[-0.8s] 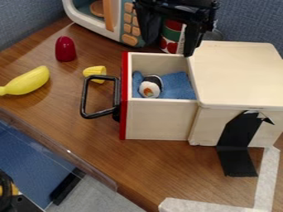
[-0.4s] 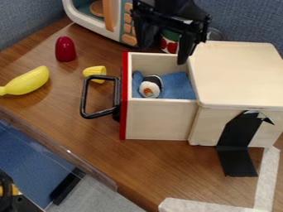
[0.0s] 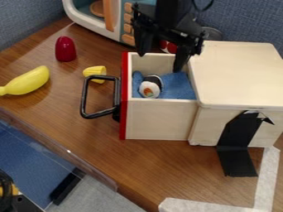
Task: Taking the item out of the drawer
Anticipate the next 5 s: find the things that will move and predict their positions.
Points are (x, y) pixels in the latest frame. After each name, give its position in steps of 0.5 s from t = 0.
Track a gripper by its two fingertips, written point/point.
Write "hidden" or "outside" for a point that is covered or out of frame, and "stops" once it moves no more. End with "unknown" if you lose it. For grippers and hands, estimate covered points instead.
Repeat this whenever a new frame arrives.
toy sushi roll: (151, 87) (151, 87) (151, 87) (151, 87) (149, 86) (146, 80) (135, 62) (114, 57) (93, 52) (89, 54) (92, 57)
black robot gripper: (141, 55)/(176, 72) (139, 61)/(174, 77) (138, 66)/(171, 82) (136, 71)/(168, 87) (136, 79)/(161, 90) (136, 80)/(155, 86) (127, 61)/(146, 65) (106, 56)/(124, 59) (85, 50)/(102, 54) (74, 47)/(97, 52) (64, 36)/(93, 40)

